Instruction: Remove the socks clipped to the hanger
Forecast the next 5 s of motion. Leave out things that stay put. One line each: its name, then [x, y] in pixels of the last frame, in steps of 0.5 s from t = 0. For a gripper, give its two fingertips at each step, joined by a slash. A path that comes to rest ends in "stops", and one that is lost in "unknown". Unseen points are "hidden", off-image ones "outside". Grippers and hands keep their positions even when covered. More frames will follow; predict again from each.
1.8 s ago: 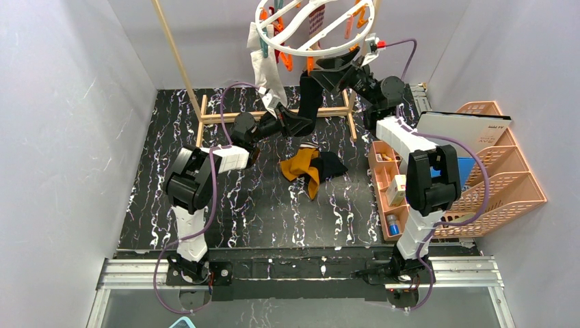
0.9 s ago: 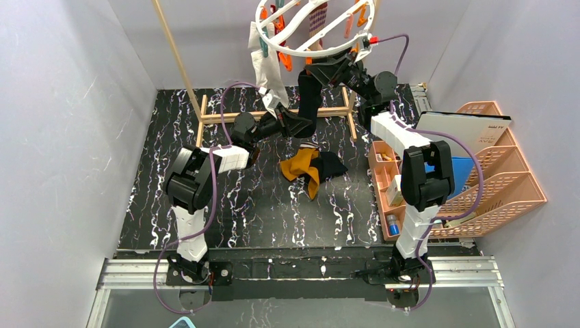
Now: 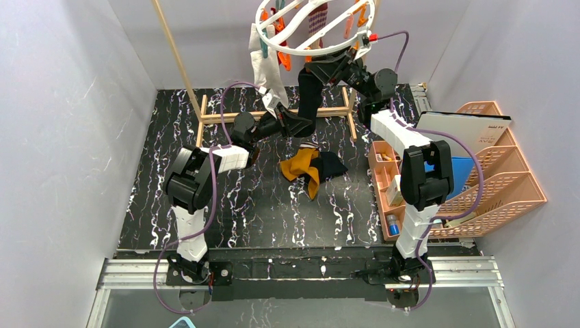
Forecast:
black sock: [308, 102] [308, 102] [306, 118] [292, 120] [284, 122] [297, 142] [309, 167] [302, 166] [287, 150] stops
white sock: [269, 79] [269, 79] [271, 80] [271, 79] [272, 80] [274, 82] [275, 84] [276, 84] [278, 85] [282, 89] [282, 89]
white sock: [261, 48] [262, 48] [263, 47] [263, 47] [263, 47] [264, 49] [265, 51] [265, 52] [265, 55] [267, 60] [266, 63]
red patterned sock: [278, 38] [278, 38] [279, 38] [279, 38] [279, 38] [278, 39] [277, 40] [277, 40] [277, 42] [275, 50] [275, 52]
maroon striped sock: [316, 27] [316, 27] [316, 28] [316, 28] [316, 30] [313, 33] [310, 34] [310, 35] [308, 37] [303, 39] [301, 40]
robot's left gripper: [312, 120]/[312, 121] [312, 121]/[312, 121] [312, 121]/[312, 122] [300, 117]/[313, 128] [278, 101]/[298, 112] [302, 130]/[319, 148] [292, 137]/[304, 162] [297, 143]/[306, 168] [248, 109]/[272, 122] [266, 100]/[283, 106] [276, 98]/[290, 104]
robot's right gripper: [306, 62]/[308, 58] [307, 59]/[310, 54] [307, 56]/[307, 56] [306, 56]/[306, 56] [308, 56]/[308, 56] [313, 54]/[313, 54] [314, 55]/[315, 55] [316, 55]/[316, 55] [320, 53]/[320, 53] [326, 51]/[327, 50] [327, 50]/[328, 50]

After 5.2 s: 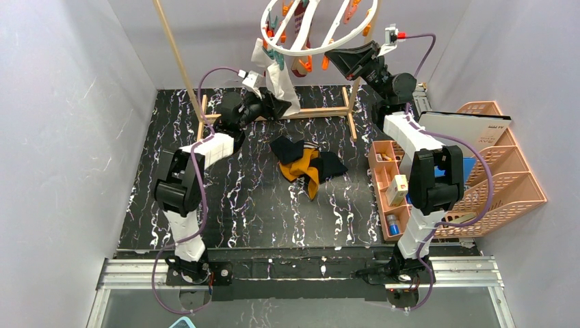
white sock: [282, 89] [286, 90] [282, 92] [285, 100] [290, 108] [292, 109] [292, 110] [292, 111] [291, 112] [294, 113] [295, 115]
white sock: [266, 63] [266, 63] [263, 66] [266, 67] [269, 72] [267, 74] [267, 75] [267, 75] [270, 75] stops
robot's left gripper: [281, 98]/[290, 102] [289, 100]/[290, 100] [285, 107]/[285, 107] [293, 115]/[293, 116] [297, 127]/[298, 127] [300, 132]/[301, 132] [298, 131]/[298, 131] [298, 135]/[298, 135] [299, 135]/[300, 136] stops
robot's right gripper: [328, 50]/[328, 50] [329, 51]/[329, 51] [332, 52]/[336, 48] [330, 70]/[332, 66] [316, 72]/[316, 68] [307, 76]/[308, 72] [304, 80]/[309, 76] [294, 69]/[310, 68] [284, 68]/[303, 65] [273, 62]/[292, 59] [278, 73]/[295, 69]

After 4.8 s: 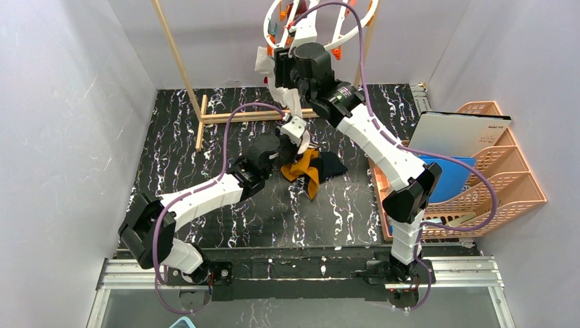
white sock: [295, 115] [295, 115] [295, 115] [295, 115] [295, 115] [295, 115] [295, 116] [300, 138] [301, 150] stops
white sock: [272, 72] [273, 79] [271, 80] [271, 80] [272, 80] [271, 80] [271, 80] [269, 79] [271, 78] [277, 87] [292, 90]
red patterned sock: [274, 60] [274, 64] [275, 65] [275, 64] [275, 64] [275, 63] [274, 63] [274, 63] [273, 63] [271, 75] [276, 86]
maroon striped sock: [296, 43] [296, 44] [295, 45] [295, 45] [295, 45] [295, 45] [294, 45] [294, 45] [295, 45] [291, 56] [278, 67]
robot's left gripper: [302, 138]/[303, 138] [303, 139]/[304, 139] [304, 139]/[304, 139] [304, 139]/[304, 139] [304, 139]/[304, 140] [304, 140]/[304, 140] [303, 140]/[304, 140] [303, 143]/[303, 143] [288, 134]/[312, 150] [254, 122]/[281, 128] [259, 112]/[285, 117]
robot's right gripper: [275, 69]/[292, 65] [280, 74]/[296, 71] [284, 69]/[299, 67] [284, 64]/[299, 62] [279, 67]/[296, 64] [281, 65]/[297, 62] [281, 66]/[294, 63] [282, 62]/[291, 60] [285, 62]/[293, 60] [298, 58]/[306, 56] [332, 48]/[340, 48]

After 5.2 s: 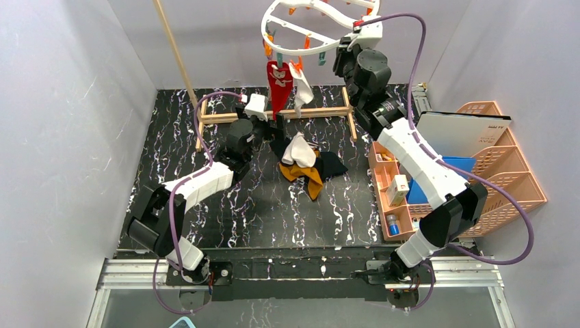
white sock: [302, 88] [312, 86] [317, 88] [316, 87] [316, 87] [312, 91] [308, 98] [307, 104] [311, 112] stops
robot's left gripper: [261, 112]/[286, 118] [269, 113]/[293, 121] [297, 115]/[319, 129] [295, 112]/[320, 121] [305, 103]/[326, 111] [313, 103]/[324, 107] [313, 111]/[314, 111] [304, 120]/[304, 120] [309, 127]/[309, 127] [317, 134]/[318, 135] [320, 135]/[321, 135]
robot's right gripper: [339, 47]/[347, 47] [351, 47]/[359, 47] [352, 47]/[359, 47] [351, 50]/[358, 50] [351, 51]/[358, 51] [351, 51]/[358, 51] [348, 51]/[361, 52] [340, 79]/[363, 80] [321, 82]/[343, 79] [302, 75]/[324, 71] [302, 70]/[322, 67]

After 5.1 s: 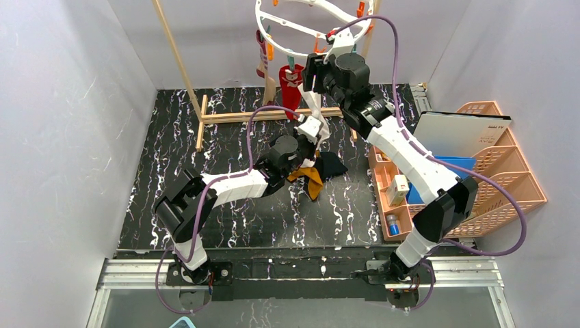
white sock: [314, 115] [314, 115] [314, 115] [314, 115] [317, 136] [320, 147] [322, 148] stops
red patterned sock: [291, 92] [290, 93] [291, 93] [290, 92] [290, 92] [295, 94] [306, 98] [316, 102] [318, 92] stops
maroon striped sock: [266, 69] [267, 70] [267, 70] [266, 69] [266, 68] [267, 70] [271, 76] [274, 82] stops
robot's left gripper: [320, 135]/[321, 135] [320, 135]/[321, 136] [320, 135]/[321, 136] [320, 136]/[320, 137] [320, 139]/[321, 139] [306, 134]/[329, 147] [266, 117]/[290, 122] [282, 111]/[302, 119] [296, 106]/[314, 116] [304, 102]/[317, 109] [310, 103]/[322, 110]
robot's right gripper: [301, 72]/[320, 69] [301, 74]/[317, 72] [304, 70]/[317, 67] [306, 67]/[316, 65] [307, 66]/[315, 64] [307, 64]/[315, 63] [322, 62]/[330, 61] [338, 56]/[346, 56] stops

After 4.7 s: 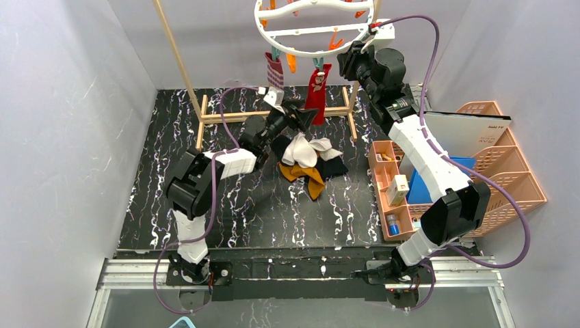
red patterned sock: [316, 94] [317, 95] [319, 96] [322, 97] [320, 101] [327, 106] [323, 105] [320, 105] stops
robot's left gripper: [306, 101]/[318, 108] [311, 101]/[324, 108] [317, 102]/[325, 108] [322, 105]/[323, 105] [322, 112]/[322, 112] [326, 119]/[326, 120] [319, 121]/[319, 121] stops
robot's right gripper: [340, 55]/[347, 55] [339, 55]/[347, 55] [339, 55]/[347, 55] [339, 55]/[347, 55] [331, 55]/[356, 54] [333, 60]/[359, 61] [319, 61]/[347, 59] [304, 65]/[327, 60] [297, 68]/[319, 62] [299, 73]/[321, 68] [302, 67]/[324, 62]

